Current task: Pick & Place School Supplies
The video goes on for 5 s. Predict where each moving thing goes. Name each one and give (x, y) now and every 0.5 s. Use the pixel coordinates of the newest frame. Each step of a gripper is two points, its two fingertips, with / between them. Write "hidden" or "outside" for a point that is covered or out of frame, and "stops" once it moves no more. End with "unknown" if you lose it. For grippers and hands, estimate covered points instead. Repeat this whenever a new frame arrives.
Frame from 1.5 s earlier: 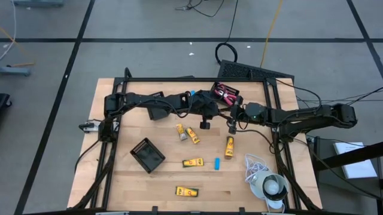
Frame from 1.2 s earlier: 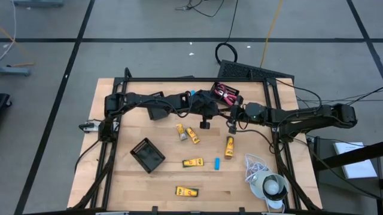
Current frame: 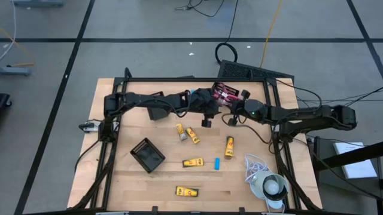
robot's left gripper: (221, 106)/(221, 111) (216, 108)/(216, 110) (209, 106)/(208, 108) (198, 103)/(197, 106) (191, 99)/(191, 101) (178, 118)/(177, 121) (171, 130)/(171, 133) (174, 134)/(174, 136) (173, 135)/(173, 137) (174, 136)/(174, 138) (174, 140)/(173, 143)
robot's right gripper: (225, 103)/(225, 101) (229, 97)/(229, 96) (229, 97)/(230, 96) (228, 96)/(234, 90) (229, 92)/(235, 86) (224, 123)/(226, 116) (210, 142)/(211, 134) (202, 138)/(204, 130) (221, 144)/(223, 136) (227, 147)/(232, 140) (228, 148)/(233, 142)

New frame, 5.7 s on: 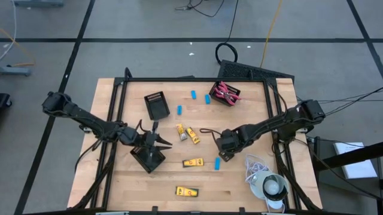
yellow glue tube: hidden hidden (225, 148) (219, 143) (218, 143) hidden (201, 134) (188, 123) (182, 114) (180, 108) (179, 106)
robot's left gripper: (173, 145)/(172, 148) (171, 148)/(171, 151) (171, 148)/(171, 151) (171, 148)/(171, 151) (171, 148)/(171, 150) (171, 146)/(171, 149) (172, 140)/(172, 143) (174, 124)/(174, 127) (168, 105)/(171, 115) (175, 104)/(177, 114) (178, 101)/(179, 109)
robot's right gripper: (229, 153)/(235, 147) (227, 151)/(233, 147) (221, 151)/(227, 147) (213, 142)/(219, 138) (212, 147)/(217, 142) (210, 145)/(211, 143) (201, 140)/(202, 138) (186, 124)/(186, 121) (181, 113)/(181, 111) (180, 109)/(180, 106) (178, 108)/(178, 106)

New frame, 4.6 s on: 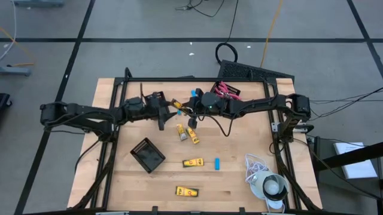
yellow glue tube: (180, 107) (179, 106) (179, 106) (179, 105) (177, 102) (168, 97) (160, 101) (158, 101) (157, 102) stops
robot's left gripper: (176, 103)/(178, 112) (179, 100)/(180, 108) (180, 103)/(180, 104) (179, 102)/(180, 103) (178, 100)/(178, 101) (167, 95)/(167, 96) (161, 99)/(161, 100) (158, 100)/(158, 100) (156, 99)/(159, 100) (155, 96)/(160, 98) (150, 88)/(155, 90)
robot's right gripper: (180, 108)/(180, 106) (178, 108)/(178, 106) (178, 108)/(178, 106) (178, 109)/(178, 107) (177, 108)/(178, 104) (181, 111)/(183, 104) (183, 120)/(185, 113) (196, 122)/(198, 114) (204, 123)/(206, 115) stops

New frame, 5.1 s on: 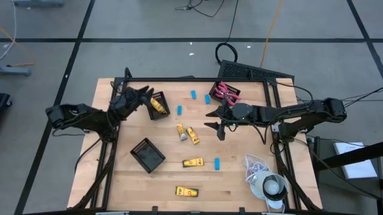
yellow glue tube: (193, 136) (193, 136) (192, 136) (191, 136) (191, 136) (189, 135) (187, 132) (184, 120) (177, 111) stops
robot's left gripper: (150, 86)/(155, 88) (169, 105)/(168, 114) (171, 131)/(166, 142) (163, 135)/(158, 146) (161, 135)/(157, 146) (161, 133)/(158, 145) (162, 129)/(160, 141) (163, 121)/(164, 132) (164, 108)/(166, 118) (170, 104)/(171, 113) (177, 102)/(177, 111)
robot's right gripper: (204, 123)/(206, 116) (203, 135)/(204, 128) (194, 141)/(195, 133) (191, 137)/(194, 129) (189, 141)/(192, 134) (190, 142)/(192, 136) (191, 140)/(191, 138) (185, 124)/(186, 122) (177, 113)/(177, 111) stops

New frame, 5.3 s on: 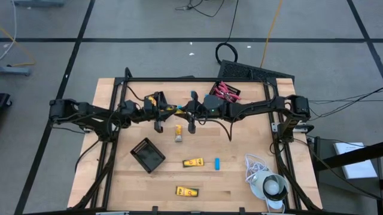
yellow glue tube: (175, 109) (175, 109) (174, 107) (164, 103) (158, 107) stops
robot's left gripper: (177, 106)/(177, 109) (177, 105)/(177, 108) (177, 102)/(177, 105) (163, 98)/(164, 99) (159, 102)/(160, 103) (159, 101)/(160, 103) (158, 100)/(160, 102) (156, 92)/(161, 96) (166, 100)/(168, 107) (168, 105)/(169, 113) (168, 104)/(169, 112)
robot's right gripper: (175, 113)/(175, 111) (175, 113)/(175, 110) (177, 117)/(179, 107) (195, 118)/(196, 110) (217, 126)/(218, 117) (218, 129)/(219, 120) (218, 129)/(219, 120) (217, 130)/(218, 121) (204, 152)/(203, 144) (198, 168)/(196, 159) (195, 167)/(194, 158)

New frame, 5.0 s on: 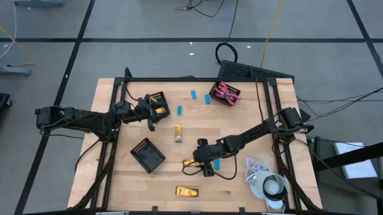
yellow glue tube: (193, 162) (192, 163) (192, 163) (192, 163) (189, 153) (183, 132) (179, 114) (177, 109) (177, 111) (178, 114) (178, 118)
robot's left gripper: (168, 104)/(169, 112) (168, 104)/(169, 112) (168, 105)/(169, 112) (168, 105)/(169, 113) (168, 105)/(169, 113) (168, 106)/(170, 114) (164, 100)/(166, 106) (155, 93)/(159, 97) (149, 90)/(151, 90) (145, 93)/(145, 93) (152, 102)/(152, 102)
robot's right gripper: (195, 167)/(194, 158) (196, 167)/(195, 158) (195, 166)/(194, 160) (194, 163)/(194, 163) (193, 154)/(193, 153) (184, 133)/(184, 133) (182, 115)/(182, 114) (178, 110)/(178, 110) (177, 113)/(177, 112) (178, 117)/(178, 116) (179, 120)/(179, 119)

